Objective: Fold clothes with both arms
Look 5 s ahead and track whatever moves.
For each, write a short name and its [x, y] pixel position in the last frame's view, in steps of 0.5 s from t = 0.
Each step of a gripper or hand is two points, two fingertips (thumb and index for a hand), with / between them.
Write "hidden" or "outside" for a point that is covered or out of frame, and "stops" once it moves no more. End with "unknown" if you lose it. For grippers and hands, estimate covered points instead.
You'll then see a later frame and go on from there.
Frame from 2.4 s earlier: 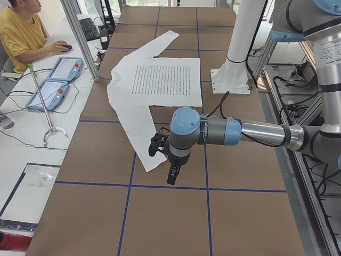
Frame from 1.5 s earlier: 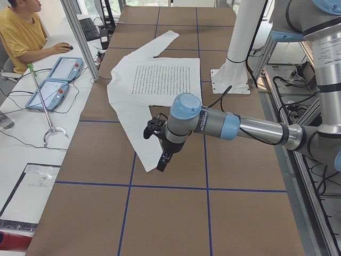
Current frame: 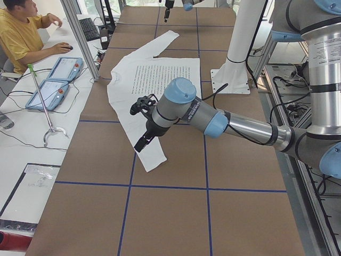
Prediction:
hand on the right: [56, 25]/[60, 27] [74, 24]/[79, 24] [86, 23]/[92, 22] stops
robot's right gripper: [165, 23]/[165, 19] [168, 30]/[168, 27] [170, 32]/[169, 29] [171, 33]/[170, 31] [171, 33]/[170, 32] [168, 29]/[168, 29] [158, 23]/[158, 23] [148, 24]/[148, 24] [142, 37]/[142, 37] [140, 65]/[140, 65] [138, 75]/[139, 73]

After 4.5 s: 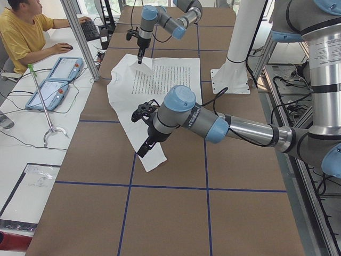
robot's left gripper: [141, 155]/[154, 141] [142, 155]/[154, 141] [141, 154]/[154, 140] [135, 144]/[150, 132] [139, 149]/[152, 137] [145, 162]/[158, 151] [152, 162]/[164, 153] [155, 163]/[166, 154] [156, 164]/[167, 155] [158, 163]/[168, 155] [161, 160]/[164, 158]
robot's right gripper: [140, 64]/[140, 64] [138, 74]/[139, 72] [133, 74]/[137, 67] [125, 57]/[129, 50] [128, 36]/[129, 30] [143, 21]/[141, 16] [150, 16]/[148, 11] stops

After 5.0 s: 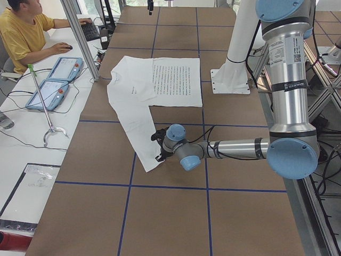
white long-sleeved shirt: [148, 95] [149, 92] [150, 89] [151, 86] [153, 84] [154, 83] stops
robot's left gripper: [161, 160]/[164, 158] [155, 147]/[156, 147] [124, 112]/[124, 112] [117, 72]/[117, 71] [132, 55]/[132, 55] [146, 56]/[146, 56] [156, 55]/[156, 55] [154, 59]/[160, 54] [143, 69]/[152, 64] [134, 81]/[145, 75] [133, 87]/[143, 80]
robot's right gripper: [150, 16]/[149, 11] [150, 16]/[149, 11] [150, 15]/[149, 10] [150, 15]/[149, 10] [150, 14]/[149, 9] [150, 14]/[149, 9] [150, 14]/[149, 9] [149, 15]/[148, 10] [149, 26]/[148, 21] [147, 46]/[147, 39] [150, 63]/[150, 55]

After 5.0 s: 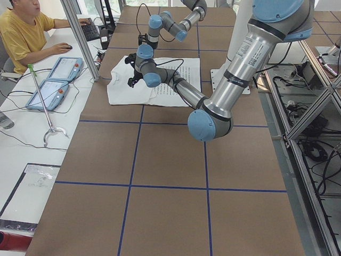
robot's left gripper: [133, 87]/[143, 80] [133, 87]/[143, 81] [133, 89]/[144, 82] [133, 88]/[144, 82] [134, 87]/[144, 80] [143, 84]/[151, 75] [173, 87]/[177, 75] [195, 94]/[195, 83] [198, 102]/[198, 93] [198, 106]/[198, 97] [199, 107]/[199, 99]
robot's right gripper: [151, 64]/[151, 56] [156, 69]/[155, 61] [157, 70]/[156, 61] [157, 67]/[157, 57] [158, 54]/[156, 45] [162, 46]/[162, 39] [174, 48]/[175, 43] [185, 51]/[186, 46] stops

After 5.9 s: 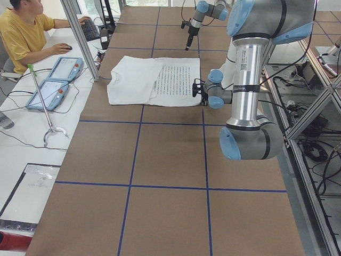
white long-sleeved shirt: [155, 82] [154, 81] [153, 80] [152, 80] [152, 80] [152, 80] [152, 80] [159, 76] [162, 75] [159, 76] [156, 77]
robot's left gripper: [201, 104]/[201, 101] [201, 97]/[201, 97] [200, 87]/[200, 87] [198, 86]/[198, 85] [197, 86]/[197, 85] [197, 86]/[197, 85] [197, 85]/[197, 85] [201, 77]/[201, 77] [205, 65]/[205, 65] [186, 66]/[186, 66] [175, 71]/[175, 71]
robot's right gripper: [186, 51]/[187, 46] [187, 50]/[188, 46] [191, 52]/[192, 49] [195, 58]/[196, 56] [197, 60]/[197, 57] [198, 60]/[198, 59] [199, 58]/[199, 58] [203, 42]/[203, 42] [199, 29]/[199, 29] [183, 26]/[183, 26] [167, 31]/[167, 31]

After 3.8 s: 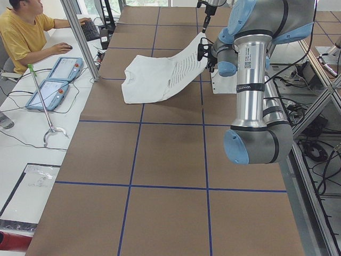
white long-sleeved shirt: [164, 74] [160, 75] [157, 76] [154, 77] [153, 78] [151, 79] [150, 80] stops
robot's left gripper: [206, 68]/[206, 68] [196, 65]/[196, 64] [178, 69]/[178, 69] [169, 73]/[169, 72] [153, 78]/[153, 77] [137, 86]/[137, 86] [130, 98]/[130, 98] [131, 99]/[131, 99] [136, 98]/[140, 91] [155, 103]/[159, 93] [161, 106]/[164, 96]
robot's right gripper: [203, 33]/[203, 33] [192, 27]/[192, 27] [172, 28]/[172, 27] [166, 32]/[166, 32] [161, 32]/[161, 32] [147, 40]/[147, 39] [139, 49]/[139, 48] [139, 51]/[139, 50] [138, 52]/[140, 47] stops

